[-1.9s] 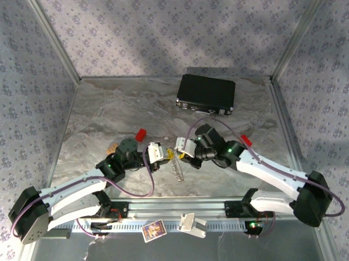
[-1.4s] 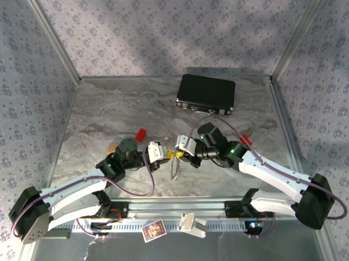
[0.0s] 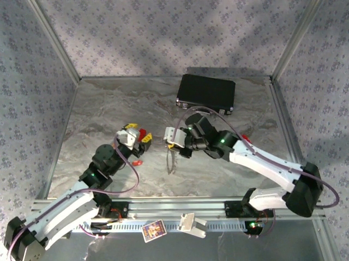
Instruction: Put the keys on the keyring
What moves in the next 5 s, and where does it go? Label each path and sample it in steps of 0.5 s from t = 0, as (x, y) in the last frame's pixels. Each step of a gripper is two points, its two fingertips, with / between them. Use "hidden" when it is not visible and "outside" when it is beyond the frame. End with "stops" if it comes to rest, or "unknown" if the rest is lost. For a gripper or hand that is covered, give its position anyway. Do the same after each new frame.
large metal keyring disc: (172, 158) (171, 161) (171, 164) stops
robot's left gripper: (138, 126)/(150, 133) (110, 127)/(125, 126) (113, 128)/(128, 128) (113, 129)/(128, 128) (120, 128)/(135, 128) (126, 138)/(138, 136) (146, 155)/(158, 154) (153, 152)/(164, 150) (153, 151)/(164, 150) (151, 150)/(163, 149) (150, 149)/(162, 148)
robot's right gripper: (170, 144)/(170, 144) (166, 144)/(166, 143) (188, 153)/(188, 153) (195, 158)/(195, 153) (189, 146)/(193, 139) (171, 168)/(174, 162) (186, 148)/(191, 146) (191, 151)/(195, 151) (189, 155)/(193, 155) (187, 150)/(187, 150) (186, 150)/(187, 150)

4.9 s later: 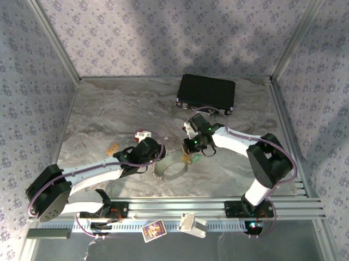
large metal keyring disc: (171, 166) (171, 166) (171, 166) (171, 166) (171, 166) (171, 164) (171, 161) (172, 156) (170, 159) (169, 162) (168, 166)
key with green tag: (195, 159) (194, 159) (194, 159) (193, 159) (193, 159) (193, 158) (190, 155) hidden hidden (176, 157) (172, 158)
robot's left gripper: (150, 149)/(162, 148) (148, 150)/(160, 148) (148, 150)/(160, 148) (149, 150)/(160, 148) (149, 150)/(160, 149) (149, 150)/(160, 149) (146, 149)/(158, 148) (122, 135)/(135, 134) (142, 137)/(149, 144) (158, 141)/(159, 148) (161, 146)/(162, 151)
robot's right gripper: (185, 150)/(186, 150) (190, 155)/(194, 154) (189, 154)/(193, 154) (188, 156)/(192, 156) (187, 155)/(190, 155) (187, 153)/(189, 154) (186, 149)/(186, 149) (178, 140)/(178, 140) (172, 146)/(172, 146) (169, 149)/(169, 149) (167, 153)/(167, 152)

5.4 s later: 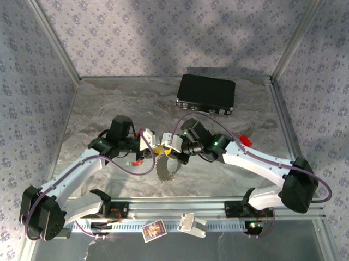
large metal keyring disc: (168, 166) (168, 160) (168, 155) (168, 153) (167, 156) (165, 160) (165, 159) (166, 158) (164, 152) (160, 141) (161, 141)
robot's left gripper: (162, 147)/(162, 152) (161, 147)/(162, 152) (164, 150)/(164, 155) (165, 151)/(165, 153) (164, 153)/(164, 153) (164, 153)/(164, 153) (164, 153)/(164, 153) (165, 152)/(165, 153) (164, 143)/(164, 143) (160, 129)/(160, 129) (160, 134)/(160, 134)
robot's right gripper: (167, 153)/(167, 153) (168, 150)/(168, 150) (168, 151)/(168, 151) (166, 151)/(166, 151) (175, 150)/(176, 143) (168, 154)/(169, 149) (168, 152)/(168, 152) (167, 153)/(167, 153) (172, 147)/(172, 143) (161, 154)/(162, 151) (161, 136)/(163, 134)

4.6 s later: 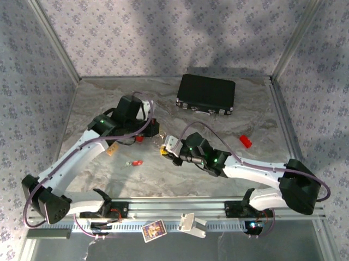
large metal keyring disc: (159, 139) (162, 142) (164, 145) (162, 148) (161, 148) (160, 151) (162, 152) (163, 151) (164, 151) (167, 154) (165, 151)
key with green tag: hidden hidden hidden (164, 150) (159, 150) (160, 153) (165, 155) (166, 154) (166, 153) (170, 157) (167, 158)
robot's left gripper: (159, 129)/(159, 129) (161, 134)/(161, 134) (164, 135)/(164, 135) (165, 138)/(165, 138) (165, 139)/(165, 139) (165, 141)/(165, 141) (166, 142)/(166, 142) (168, 142)/(168, 142) (168, 142)/(168, 142) (165, 142)/(169, 133) (145, 123)/(152, 117)
robot's right gripper: (161, 150)/(162, 147) (162, 135)/(163, 133) (169, 145)/(171, 140) (172, 143)/(174, 139) (168, 143)/(170, 139) (166, 143)/(168, 138) (167, 146)/(170, 141) (167, 144)/(169, 139) (167, 142)/(168, 140) (167, 143)/(167, 142) (169, 145)/(169, 145)

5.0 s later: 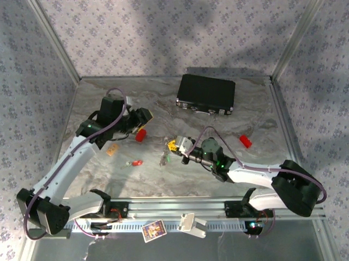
large metal keyring disc: (165, 151) (162, 151) (161, 151) (161, 151) (164, 151) (167, 151) (170, 152) (172, 154) (173, 160) (173, 164) (173, 166)
key with green tag: (167, 158) (165, 158) (162, 157) (163, 157) (166, 157) (170, 157) (173, 156) (175, 157) (175, 159) (175, 162) (174, 165)
robot's left gripper: (145, 123)/(152, 117) (156, 146)/(159, 153) (161, 145)/(162, 150) (163, 146)/(163, 146) (165, 145)/(165, 145) (171, 140)/(171, 140) (173, 143)/(173, 143) (173, 144)/(173, 144) (172, 147)/(172, 149) (172, 149)/(172, 149) (172, 152)/(172, 152)
robot's right gripper: (169, 145)/(169, 144) (168, 146)/(168, 146) (167, 146)/(167, 146) (167, 147)/(167, 147) (177, 144)/(179, 138) (177, 146)/(179, 140) (176, 146)/(177, 141) (175, 146)/(175, 145) (173, 151)/(173, 151) (173, 152)/(173, 151) (172, 153)/(172, 153)

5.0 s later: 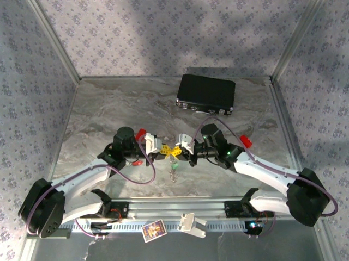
large metal keyring disc: (173, 166) (173, 165) (172, 165) (172, 166) (170, 166) (168, 163) (167, 160) (156, 154) (132, 143) (109, 133) (108, 135)
key with green tag: (174, 165) (175, 162) (177, 160) (175, 165) (173, 165) (172, 163) (170, 162) (159, 155) (135, 140) (110, 125) (109, 127)
robot's left gripper: (172, 152)/(172, 152) (167, 147)/(168, 155) (164, 150)/(166, 156) (166, 152)/(167, 155) (167, 154)/(167, 155) (167, 155)/(167, 156) (166, 153)/(166, 153) (154, 136)/(154, 136) (109, 120)/(109, 120) (98, 121)/(98, 121) (95, 121)/(95, 121)
robot's right gripper: (172, 153)/(172, 153) (171, 153)/(172, 153) (171, 154)/(171, 154) (169, 155)/(169, 155) (169, 155)/(169, 155) (168, 157)/(168, 157) (178, 150)/(180, 142) (179, 141)/(184, 134) (154, 150)/(157, 144) (132, 161)/(136, 154) (130, 164)/(134, 158)

